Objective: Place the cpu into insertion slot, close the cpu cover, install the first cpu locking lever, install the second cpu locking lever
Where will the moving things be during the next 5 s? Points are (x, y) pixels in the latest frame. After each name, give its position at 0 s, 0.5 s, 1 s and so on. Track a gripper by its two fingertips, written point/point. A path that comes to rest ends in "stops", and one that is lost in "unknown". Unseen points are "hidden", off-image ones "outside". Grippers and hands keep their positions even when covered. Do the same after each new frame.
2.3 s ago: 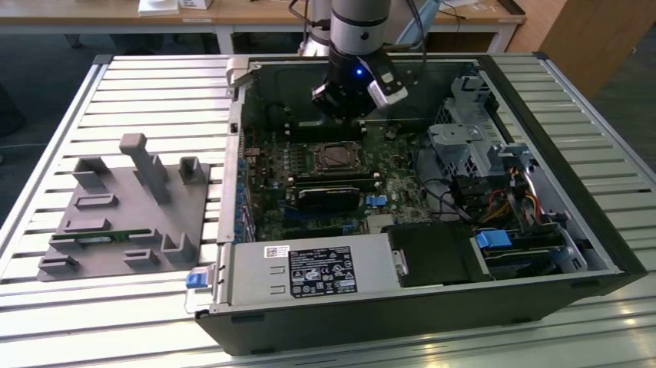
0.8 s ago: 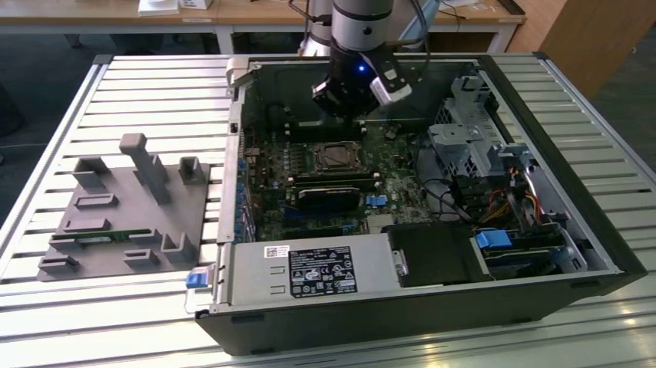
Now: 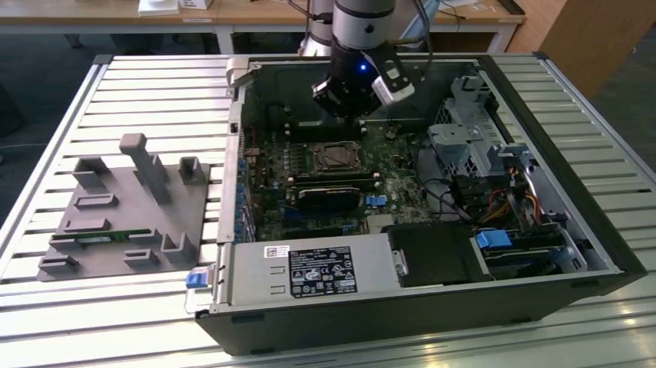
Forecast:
gripper: (347, 131)/(347, 131) (348, 135)/(347, 135) (347, 136)/(346, 137) (346, 135)/(345, 135) (347, 139)/(346, 139) (347, 143)/(347, 143) (348, 144)/(347, 144) (348, 148)/(348, 148) stops

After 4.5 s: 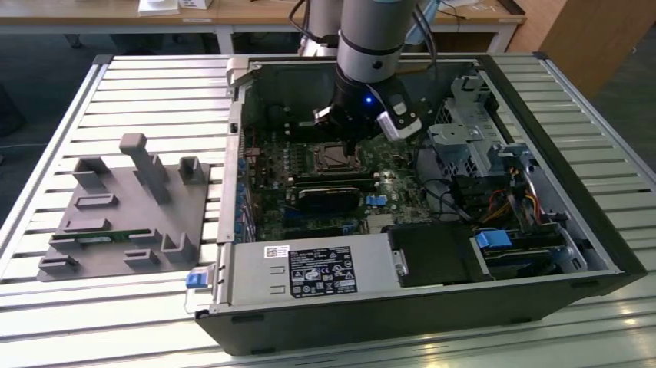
gripper: (348, 151)/(348, 151) (348, 152)/(348, 152) (348, 153)/(348, 153) (349, 154)/(348, 154) (349, 155)/(348, 155) (349, 155)/(349, 155) (349, 157)/(349, 157) (346, 158)/(346, 158) (340, 159)/(340, 159) (335, 160)/(335, 160) (334, 163)/(334, 163)

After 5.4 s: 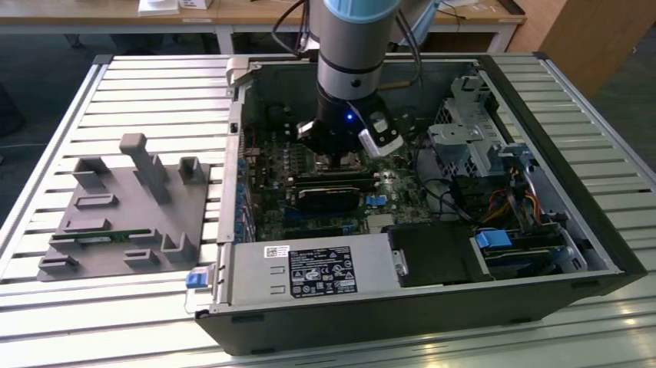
gripper: (334, 164)/(333, 164) (333, 165)/(332, 165) (331, 167)/(331, 167) (330, 169)/(330, 169) (329, 170)/(329, 170) (327, 171)/(327, 171) (323, 170)/(323, 170) (320, 170)/(320, 170) stops

